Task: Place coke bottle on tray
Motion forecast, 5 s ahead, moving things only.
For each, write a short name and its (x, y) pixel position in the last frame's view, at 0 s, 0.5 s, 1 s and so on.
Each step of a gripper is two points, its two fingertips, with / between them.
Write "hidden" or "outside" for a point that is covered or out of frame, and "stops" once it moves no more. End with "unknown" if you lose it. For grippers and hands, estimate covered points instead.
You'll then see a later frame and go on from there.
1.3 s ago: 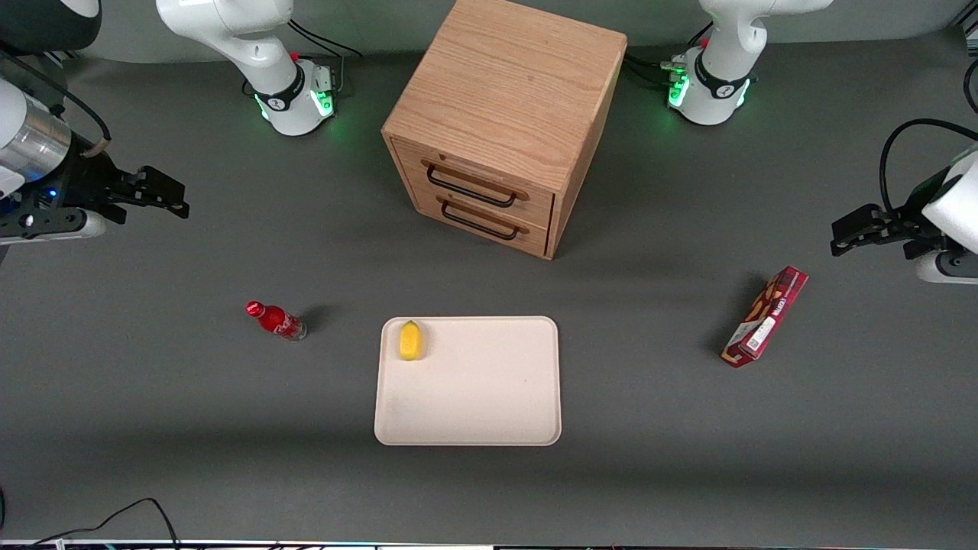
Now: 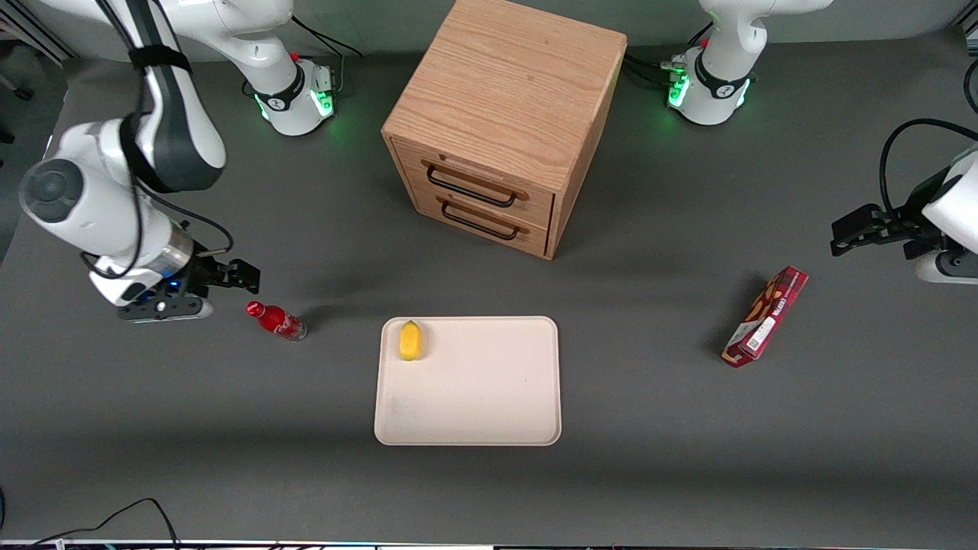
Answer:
red coke bottle: (278, 321) (278, 321) (278, 321) (268, 316) (250, 312) (231, 312) (293, 350) (391, 405) stops
gripper: (206, 293)/(253, 289) (232, 300)/(274, 296) (242, 311)/(278, 308) (253, 313)/(268, 312) (190, 278)/(208, 277) (142, 278)/(163, 277) (311, 356)/(329, 358) (372, 395)/(388, 398) (369, 404)/(387, 408) (326, 380)/(374, 391) (174, 286)/(231, 287)

